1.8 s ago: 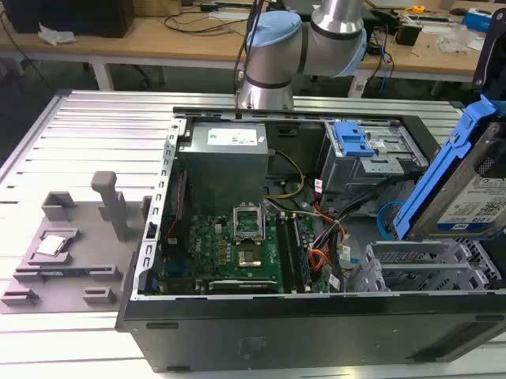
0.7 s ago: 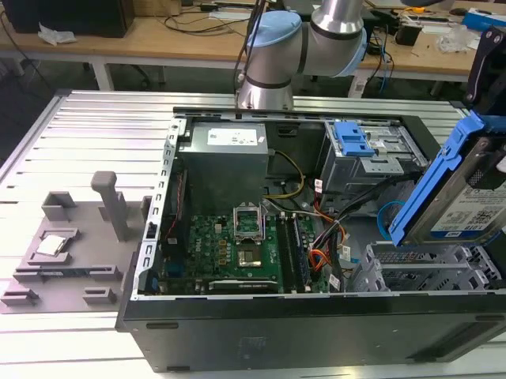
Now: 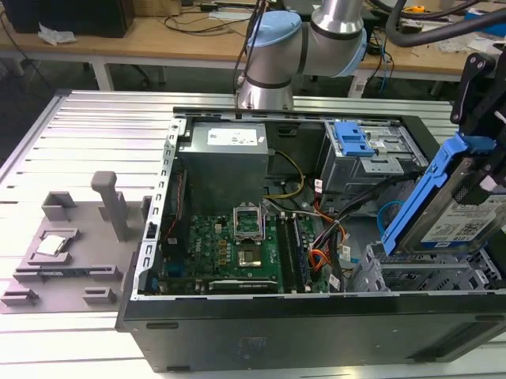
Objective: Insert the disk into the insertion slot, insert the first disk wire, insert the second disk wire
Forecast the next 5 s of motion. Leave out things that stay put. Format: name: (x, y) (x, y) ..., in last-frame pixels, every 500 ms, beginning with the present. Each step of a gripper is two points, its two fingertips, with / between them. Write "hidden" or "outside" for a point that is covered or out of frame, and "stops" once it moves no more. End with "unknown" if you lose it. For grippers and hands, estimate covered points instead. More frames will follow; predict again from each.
hard disk in blue caddy: (467, 201) (463, 205) (459, 209) (454, 215) (448, 222) (443, 228) (439, 233) (431, 241) (411, 264) (406, 268) (406, 268)
gripper: (450, 179)/(464, 200) (445, 184)/(458, 205) (441, 186)/(454, 207) (437, 191)/(449, 212) (431, 200)/(442, 220) (426, 206)/(437, 226) (421, 212)/(432, 232) (419, 215)/(430, 235) (418, 212)/(432, 237) (423, 222)/(426, 228) (424, 225)/(424, 225)

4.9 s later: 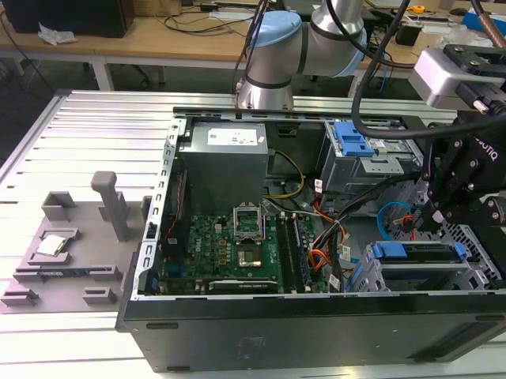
gripper: (424, 225)/(424, 225) (424, 225)/(424, 225) (433, 222)/(434, 222) (427, 213)/(427, 214) (430, 210)/(431, 211) (437, 208)/(437, 208) (434, 208)/(435, 208) (433, 206)/(436, 210) (429, 204)/(436, 217) (424, 210)/(431, 223) (424, 211)/(431, 223)

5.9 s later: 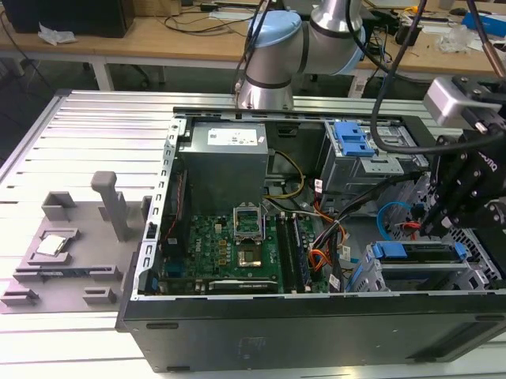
gripper: (431, 224)/(434, 230) (434, 229)/(437, 234) (437, 234)/(440, 240) (438, 236)/(441, 242) (438, 236)/(441, 242) (439, 239)/(442, 244) (441, 238)/(443, 244) (440, 234)/(444, 240) (440, 236)/(443, 242) stops

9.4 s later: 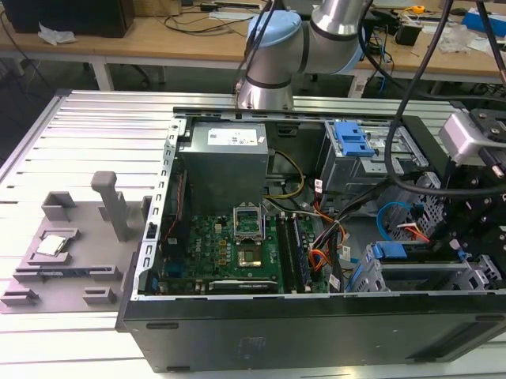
gripper: (437, 236)/(442, 247) (443, 229)/(449, 240) (448, 221)/(453, 231) (455, 220)/(455, 220) (455, 220)/(455, 220) (455, 220)/(455, 220) (455, 220)/(455, 220) (435, 210)/(435, 210) (430, 202)/(430, 202) (427, 198)/(432, 206) (423, 196)/(430, 210)

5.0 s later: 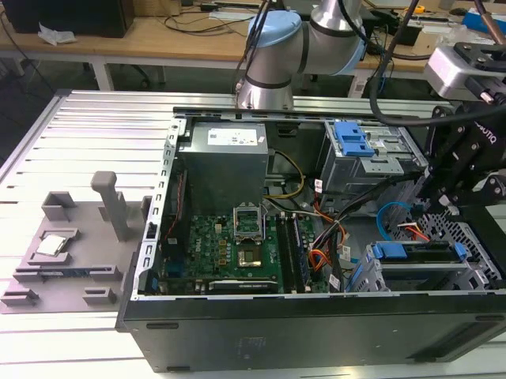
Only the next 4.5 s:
gripper: (423, 196)/(430, 210) (416, 198)/(424, 211) (413, 199)/(422, 212) (410, 202)/(419, 215) (412, 205)/(418, 213) (414, 207)/(417, 212) (418, 216)/(421, 221) (418, 221)/(420, 225) (416, 223)/(418, 228) (418, 228)/(420, 233)

